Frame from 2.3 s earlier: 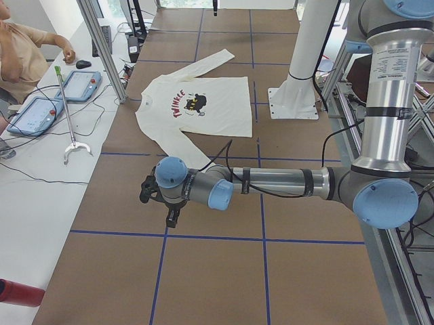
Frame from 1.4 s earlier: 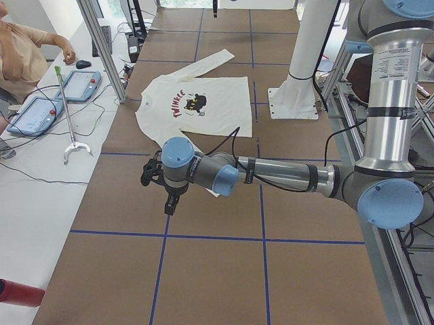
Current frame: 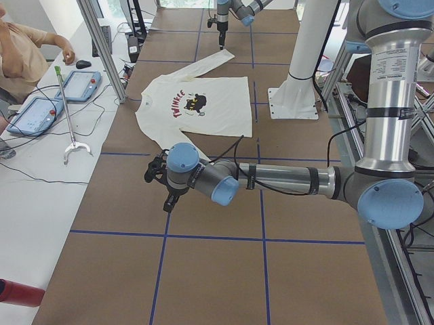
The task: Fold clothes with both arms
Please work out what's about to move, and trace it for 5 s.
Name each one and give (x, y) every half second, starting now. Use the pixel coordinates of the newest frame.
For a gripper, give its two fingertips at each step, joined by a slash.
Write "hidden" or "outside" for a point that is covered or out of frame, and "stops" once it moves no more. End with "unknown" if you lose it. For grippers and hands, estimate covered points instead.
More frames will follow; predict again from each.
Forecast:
robot's right gripper: (222, 50)/(224, 46) (224, 51)/(226, 48) (225, 52)/(226, 49) (225, 51)/(225, 51) (213, 59)/(213, 59) (191, 74)/(191, 74) (184, 99)/(184, 99) (189, 114)/(189, 114) (186, 118)/(186, 118) (183, 120)/(183, 120) (179, 120)/(182, 119)

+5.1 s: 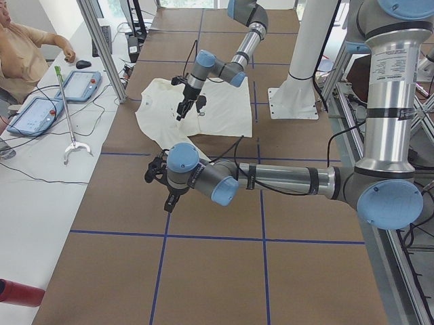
cream long-sleeved shirt: (191, 114) (191, 114) (191, 114) (191, 114) (191, 114) (191, 114) (191, 114) (191, 114) (192, 112) (193, 108) (194, 106)
robot's left gripper: (172, 206)/(182, 185) (188, 198)/(192, 178) (207, 201)/(209, 181) (216, 201)/(217, 184) (215, 197)/(217, 183) (215, 198)/(217, 186) (216, 196)/(217, 190) (217, 180)/(217, 180) (197, 122)/(197, 122) (177, 75)/(177, 75) (188, 65)/(188, 65)
robot's right gripper: (178, 120)/(182, 118) (179, 108)/(186, 105) (192, 82)/(198, 81) (198, 60)/(204, 59) (198, 56)/(205, 56) (199, 56)/(206, 55) (200, 54)/(207, 54) (200, 53)/(207, 53) (199, 42)/(206, 42) (201, 32)/(207, 32) (201, 28)/(207, 28)

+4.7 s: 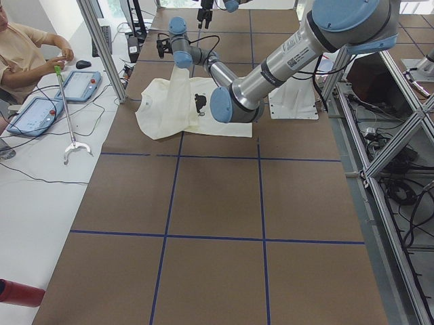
robot's left gripper: (179, 66)/(179, 66) (189, 68)/(189, 68) (191, 68)/(190, 62) (196, 82)/(195, 69) (197, 97)/(197, 83) (197, 99)/(197, 85) (197, 99)/(197, 85) (197, 100)/(197, 86) (208, 105)/(206, 92) (238, 124)/(235, 114) (251, 133)/(248, 125)
robot's right gripper: (201, 30)/(207, 30) (201, 28)/(207, 28) (201, 28)/(207, 28) (213, 52)/(220, 50) (243, 77)/(249, 73) (247, 82)/(253, 78) (246, 80)/(250, 77) (247, 79)/(248, 79) (246, 76)/(246, 75) stops

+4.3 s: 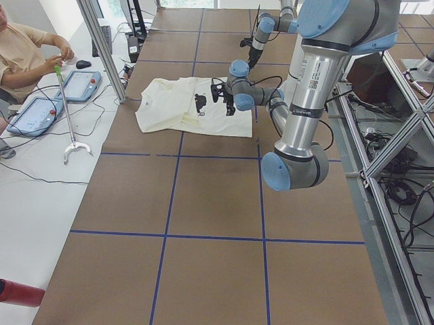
cream long-sleeved shirt: (195, 106) (195, 106) (195, 105) (195, 105) (195, 105) (198, 104) (201, 102) (196, 103) (192, 103) (188, 104) (186, 104)
robot's left gripper: (227, 115)/(224, 103) (247, 129)/(244, 120) (252, 135)/(249, 127) (253, 137)/(250, 130) (252, 136)/(251, 133) (252, 131)/(251, 131) (261, 124)/(261, 124) (257, 110)/(257, 110) (219, 99)/(219, 99) (190, 103)/(190, 103) (169, 112)/(169, 112)
robot's right gripper: (247, 74)/(247, 74) (248, 74)/(248, 74) (248, 74)/(248, 74) (248, 74)/(248, 74) (248, 74)/(248, 74) (248, 73)/(248, 73) (257, 69)/(257, 68) (254, 64)/(255, 63) (230, 56)/(230, 56) (202, 54)/(202, 54) (183, 63)/(183, 63)

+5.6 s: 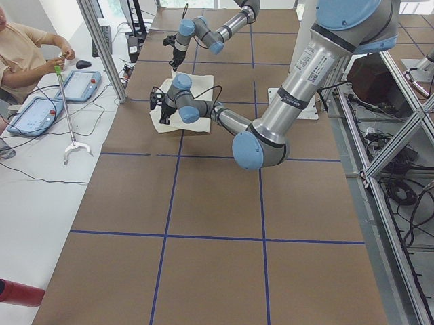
robot's left gripper: (162, 122)/(162, 122) (162, 129)/(162, 128) (164, 133)/(164, 129) (163, 130)/(163, 123) (162, 129)/(163, 122) (161, 127)/(161, 120) (160, 127)/(160, 120) (157, 127)/(158, 120) (156, 127)/(156, 120) stops
robot's right gripper: (175, 71)/(175, 71) (173, 71)/(173, 71) (172, 73)/(174, 71) (176, 70)/(181, 67) (191, 73)/(198, 70) (199, 75)/(207, 73) (205, 78)/(212, 75) (208, 77)/(214, 74) (208, 78)/(215, 75) stops

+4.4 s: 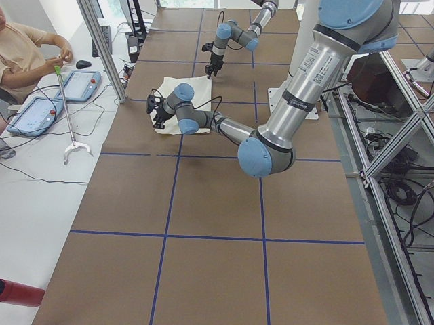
cream long-sleeved shirt: (183, 106) (185, 105) (187, 103) (203, 97) (228, 87) (232, 87) (236, 87) (237, 88) (236, 88) (235, 89) (229, 91)
robot's left gripper: (154, 127)/(155, 121) (154, 128)/(154, 122) (152, 129)/(153, 122) (163, 116)/(164, 110) (184, 111)/(185, 103) (204, 105)/(202, 91) (229, 110)/(224, 97) (232, 115)/(229, 107) (232, 117)/(229, 110) (225, 112)/(225, 112) (203, 109)/(203, 109)
robot's right gripper: (209, 79)/(215, 76) (210, 79)/(213, 77) (212, 76)/(212, 76) (240, 68)/(240, 68) (279, 68)/(279, 68) (270, 70)/(273, 66) (245, 65)/(253, 59) (236, 64)/(244, 59) stops

